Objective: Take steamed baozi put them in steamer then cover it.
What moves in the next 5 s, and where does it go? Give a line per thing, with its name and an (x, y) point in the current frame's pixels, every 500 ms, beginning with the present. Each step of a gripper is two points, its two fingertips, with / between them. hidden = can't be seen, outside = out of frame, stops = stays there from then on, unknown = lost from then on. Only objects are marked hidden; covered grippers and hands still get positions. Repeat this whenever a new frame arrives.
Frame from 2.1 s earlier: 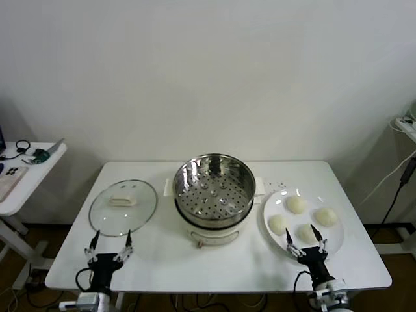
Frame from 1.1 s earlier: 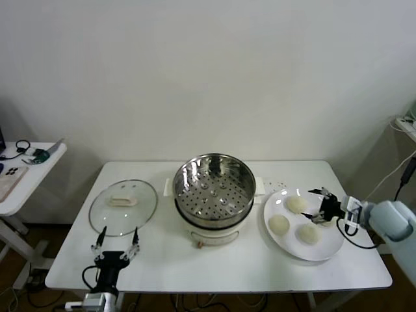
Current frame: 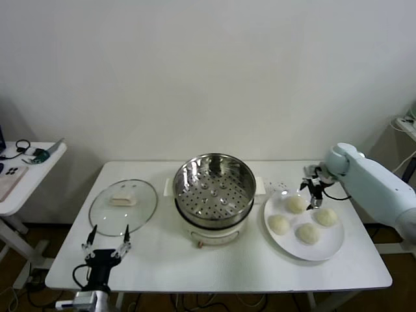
white baozi: (296, 204) (295, 204) (294, 204) (284, 191) (267, 170) (251, 149) (235, 156) (220, 170) (214, 178) stops
robot's right gripper: (299, 193)/(304, 212) (294, 196)/(299, 215) (293, 198)/(298, 214) (292, 193)/(297, 208) (278, 160)/(287, 176) (240, 141)/(255, 155) (209, 159)/(227, 166) (205, 175)/(223, 179) (203, 178)/(225, 181) (205, 163)/(228, 168) (246, 145)/(259, 165)

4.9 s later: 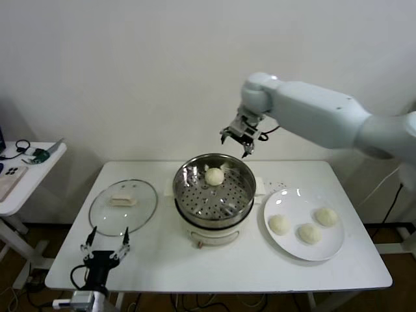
white baozi: (279, 224) (279, 224) (279, 224) (279, 224) (280, 212) (282, 201) (276, 189) (240, 176) (203, 164) (199, 178) (195, 192)
robot's left gripper: (95, 230)/(125, 230) (96, 231)/(126, 231) (94, 233)/(124, 233) (93, 234)/(123, 233) (92, 233)/(122, 233) (92, 232)/(122, 232) (98, 230)/(128, 231) (102, 227)/(132, 228) (100, 224)/(130, 226) stops
robot's right gripper: (233, 144)/(249, 162) (287, 175)/(295, 198) (294, 207)/(299, 230) (280, 215)/(285, 237) (277, 217)/(280, 237) (277, 210)/(279, 228) (281, 165)/(282, 183) (238, 141)/(237, 159) (201, 165)/(201, 183) (195, 184)/(196, 202) (196, 185)/(198, 206)

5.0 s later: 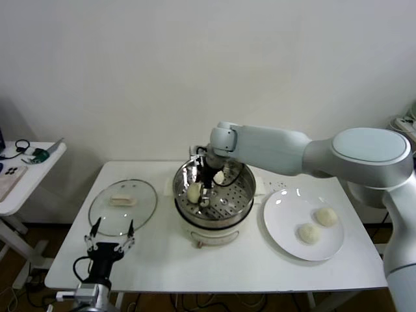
white baozi: (309, 233) (309, 233) (309, 233) (309, 233) (309, 233) (309, 233) (307, 224) (286, 209) (251, 190) (222, 180) (216, 203)
robot's right gripper: (196, 185)/(198, 206) (209, 173)/(213, 194) (269, 172)/(277, 195) (306, 207)/(314, 230) (308, 221)/(314, 243) (304, 224)/(310, 245) (304, 222)/(309, 240) (285, 181)/(297, 197) (239, 161)/(258, 171) (206, 188)/(227, 191) (205, 209)/(226, 209)

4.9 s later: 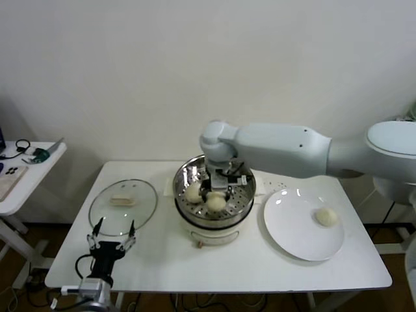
white baozi: (326, 216) (326, 216) (326, 216) (326, 216) (326, 216) (326, 216) (326, 216) (321, 209) (314, 196) (306, 183) (263, 148)
robot's left gripper: (101, 221)/(130, 223) (99, 222)/(128, 223) (97, 220)/(127, 222) (97, 216)/(127, 218) (96, 216)/(126, 218) (93, 218)/(124, 220) (92, 219)/(122, 221) (92, 219)/(123, 220) (92, 218)/(123, 219) (97, 215)/(128, 217) (103, 214)/(134, 217)
robot's right gripper: (205, 207)/(226, 207) (203, 211)/(227, 211) (203, 198)/(229, 200) (241, 163)/(263, 176) (294, 170)/(306, 191) (318, 194)/(326, 215) (323, 204)/(330, 225) (320, 208)/(328, 229) (320, 208)/(327, 225) (298, 174)/(302, 191) (258, 143)/(259, 161)

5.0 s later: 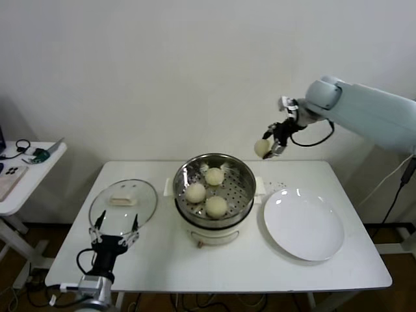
white baozi: (263, 148) (239, 167) (230, 178) (232, 185) stops
robot's left gripper: (103, 214)/(134, 217) (105, 213)/(135, 216) (105, 212)/(135, 215) (104, 211)/(134, 215) (104, 211)/(134, 215) (105, 210)/(135, 215) (103, 203)/(134, 208) (94, 199)/(125, 207) (94, 201)/(112, 217) (102, 202)/(111, 219) (114, 193)/(120, 209)
robot's right gripper: (258, 143)/(259, 161) (232, 162)/(233, 180) (229, 177)/(231, 195) (231, 181)/(233, 200) (230, 175)/(232, 195) (229, 151)/(228, 174) (251, 128)/(238, 148) (288, 142)/(267, 154) (317, 177)/(293, 182) (324, 191)/(299, 195) (325, 197)/(300, 201)

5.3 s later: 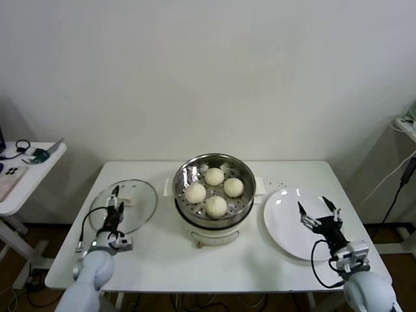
glass lid with white handle: (123, 207) (123, 207) (123, 207) (120, 206) (112, 203) (113, 195) (135, 182) (165, 174) (194, 175) (208, 180) (214, 185)
robot's left gripper: (116, 189)/(121, 204) (118, 182)/(123, 197) (117, 183)/(120, 195) (118, 189)/(119, 192) (110, 188)/(111, 189) (95, 177)/(96, 178) (112, 162)/(113, 163) (164, 152)/(164, 154) (192, 153)/(192, 154) (210, 159)/(211, 161) (213, 163)/(214, 164)
robot's right gripper: (326, 199)/(300, 203) (325, 199)/(300, 204) (323, 200)/(298, 204) (323, 199)/(298, 203) (325, 195)/(300, 200) (324, 190)/(299, 195) (317, 188)/(293, 194) (316, 186)/(292, 192) (322, 188)/(298, 193) (326, 189)/(301, 194) (326, 189)/(301, 194)

